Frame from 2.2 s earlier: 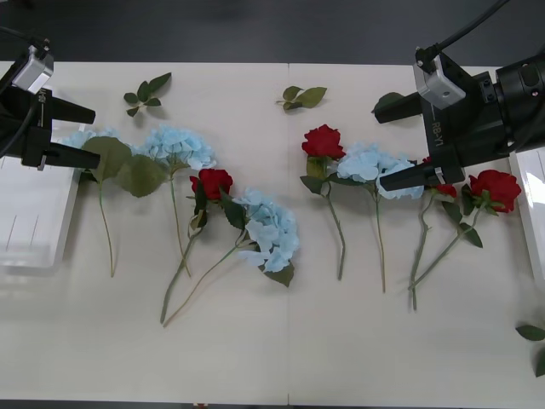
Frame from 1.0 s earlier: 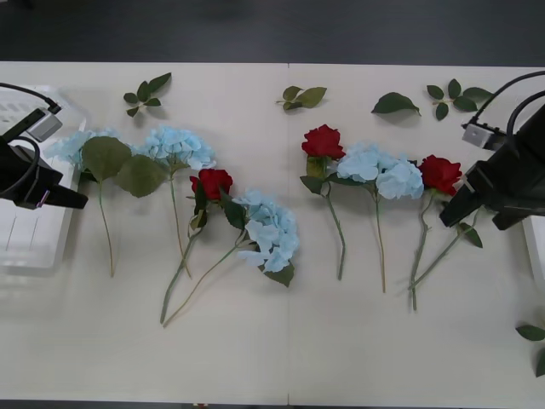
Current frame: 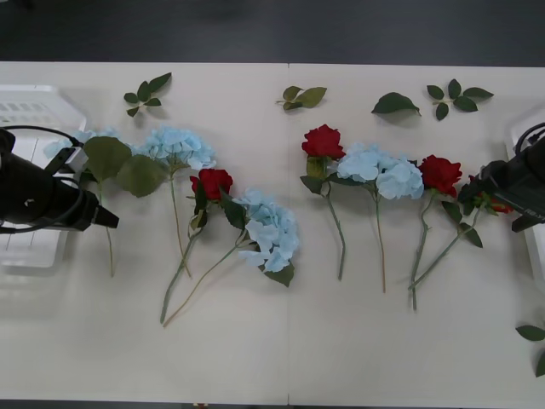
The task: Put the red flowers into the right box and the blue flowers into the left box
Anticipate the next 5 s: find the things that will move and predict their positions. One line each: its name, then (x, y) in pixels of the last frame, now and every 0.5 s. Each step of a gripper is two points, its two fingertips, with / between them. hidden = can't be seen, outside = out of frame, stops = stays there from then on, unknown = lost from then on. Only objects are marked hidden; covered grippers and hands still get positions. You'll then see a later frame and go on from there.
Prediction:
blue hydrangea: (99, 172) (99, 172) (99, 172) (101, 172) (109, 166) (103, 124) (53, 81) (18, 86) (7, 117) (7, 134) (14, 144)
red rose: (479, 213) (479, 213) (479, 213) (478, 213) (479, 215) (473, 214) (503, 184) hidden hidden hidden hidden
robot's left gripper: (115, 222)/(75, 220) (134, 211)/(95, 213) (139, 205)/(100, 206) (123, 207)/(104, 207) (111, 207)/(111, 207) (99, 169)/(99, 169) (42, 128)/(41, 128) outside outside outside outside
robot's right gripper: (464, 201)/(511, 226) (465, 207)/(509, 232) (453, 212)/(494, 235) (453, 216)/(494, 237) (456, 220)/(484, 235) (470, 227)/(470, 227) (485, 207)/(486, 207) outside outside outside outside

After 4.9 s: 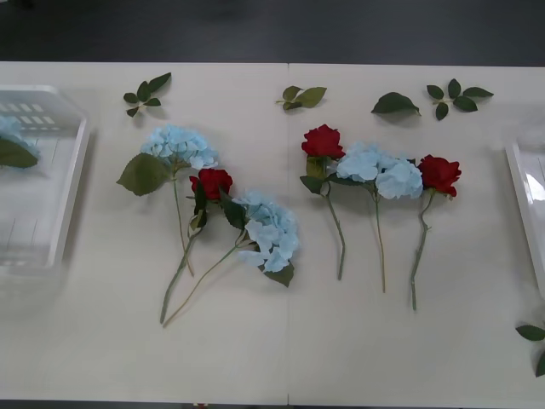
red rose: (433, 203) (433, 203) (433, 203) (433, 203) (433, 203) (433, 203) (433, 203) (433, 203) (433, 203) (429, 203) (454, 185)
robot's left gripper: outside outside (33, 159)/(0, 144) (121, 178)/(88, 169) (164, 198)/(124, 195) (181, 206)/(140, 208) (192, 206)/(152, 205) (189, 194)/(153, 196) (187, 204)/(153, 203) (183, 210)/(150, 207) (170, 212)/(164, 212)
robot's right gripper: outside (522, 167)/outside (456, 172)/(504, 174) (430, 211)/(474, 208) (414, 208)/(457, 210) (407, 210)/(448, 214) (405, 211)/(445, 216) (405, 210)/(444, 215) (416, 212)/(434, 214) (427, 213)/(428, 213) (431, 206)/(431, 206)

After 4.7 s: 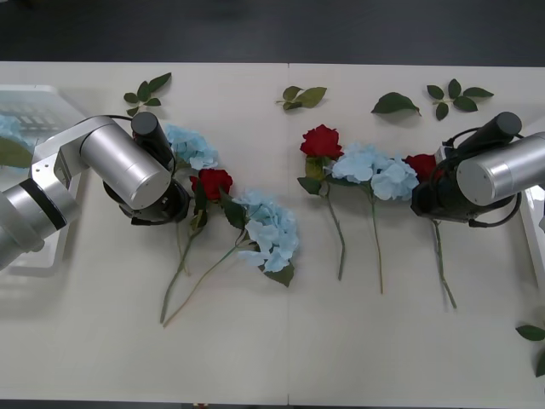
blue hydrangea: (174, 174) (179, 171) (162, 128) (70, 66) hidden hidden hidden hidden hidden hidden hidden
red rose: (428, 202) (471, 174) hidden hidden hidden (538, 185) hidden hidden hidden hidden (538, 185)
robot's left gripper: (181, 213)/(153, 211) (169, 210)/(169, 210) (151, 172)/(150, 172) (56, 108)/(56, 108) outside outside outside outside outside outside (51, 175)/(22, 156)
robot's right gripper: (426, 211)/(427, 211) (462, 193)/(462, 193) outside outside outside outside (518, 161)/outside (433, 179)/(479, 175) (380, 187)/(423, 185) (369, 213)/(410, 208) (356, 213)/(394, 210)

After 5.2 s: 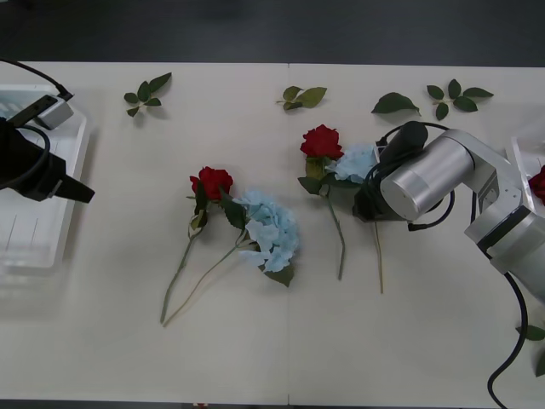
blue hydrangea: (374, 188) (374, 188) (391, 167) (405, 111) (379, 66) (341, 52) (304, 43) (275, 44) (272, 43) (274, 43) (277, 44)
robot's left gripper: (89, 196)/(56, 176) (156, 229)/(121, 210) (180, 238)/(139, 223) (210, 235)/(168, 223) (217, 216)/(179, 199) (221, 196)/(193, 177) (224, 190)/(217, 171) (271, 180)/(263, 160) (274, 165)/(271, 158) (272, 162)/(272, 162) (273, 159)/(273, 159)
robot's right gripper: (356, 212)/(394, 210) (374, 211)/(380, 211) (383, 208)/(384, 208) (410, 141)/(411, 141) (374, 101)/(375, 101) (340, 90)/(340, 89) (298, 84)/(299, 83) (259, 96)/(259, 96) (256, 87)/(256, 87) (256, 84)/(257, 84) (250, 85)/(266, 79)

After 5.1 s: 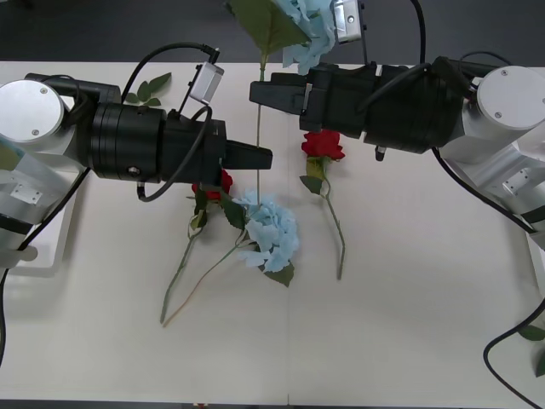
blue hydrangea: (278, 44) (179, 38) (80, 35) (22, 36) hidden (29, 131) (41, 170) (41, 170) hidden hidden hidden
red rose: (323, 176) (323, 176) (323, 176) (323, 176) (323, 176) (323, 176) (323, 176) (323, 176) (332, 174) (342, 173) (356, 172)
robot's left gripper: (270, 159)/(270, 158) (185, 143)/(185, 143) (28, 122)/(28, 122) outside outside outside outside outside (59, 198)/(31, 179) (161, 217)/(125, 197) (205, 226)/(162, 216)
robot's right gripper: (251, 86)/(269, 78) (258, 92)/(278, 81) (309, 145)/(328, 125) (367, 178)/(402, 163) (349, 165)/(392, 165) (323, 169)/(365, 166) (306, 184)/(347, 177) (306, 186)/(345, 181) (319, 188)/(343, 185) (328, 187)/(332, 186) (367, 165)/(371, 165)

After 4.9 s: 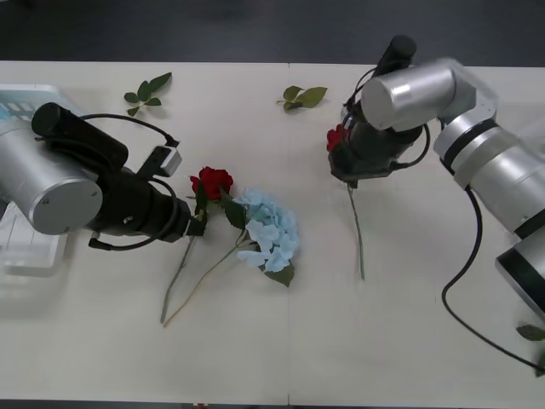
red rose: (349, 172) (384, 174) (411, 175) (411, 175) (411, 175) (411, 175) (411, 175) (411, 175) (409, 176) (406, 177) (435, 162)
red rose: (201, 217) (201, 217) (201, 217) (201, 217) (201, 217) (201, 218) (200, 219) (194, 194) (182, 167) (197, 135) (224, 105)
robot's left gripper: (200, 229)/(158, 217) (214, 218)/(171, 207) (206, 229)/(164, 216) (205, 241)/(164, 225) (210, 243)/(172, 228) (209, 248)/(175, 233) (194, 241)/(191, 239) (191, 222)/(190, 222) (167, 197)/(167, 197) (196, 174)/(196, 174) (227, 163)/(227, 163)
robot's right gripper: (345, 178)/(349, 177) (491, 133)/(496, 132) (497, 151)/(535, 140) (439, 152)/(486, 141) (383, 156)/(431, 142) (368, 166)/(413, 154) (377, 180)/(420, 167) (381, 188)/(424, 178) (389, 195)/(428, 185) (402, 191)/(405, 190) (420, 179)/(421, 179)

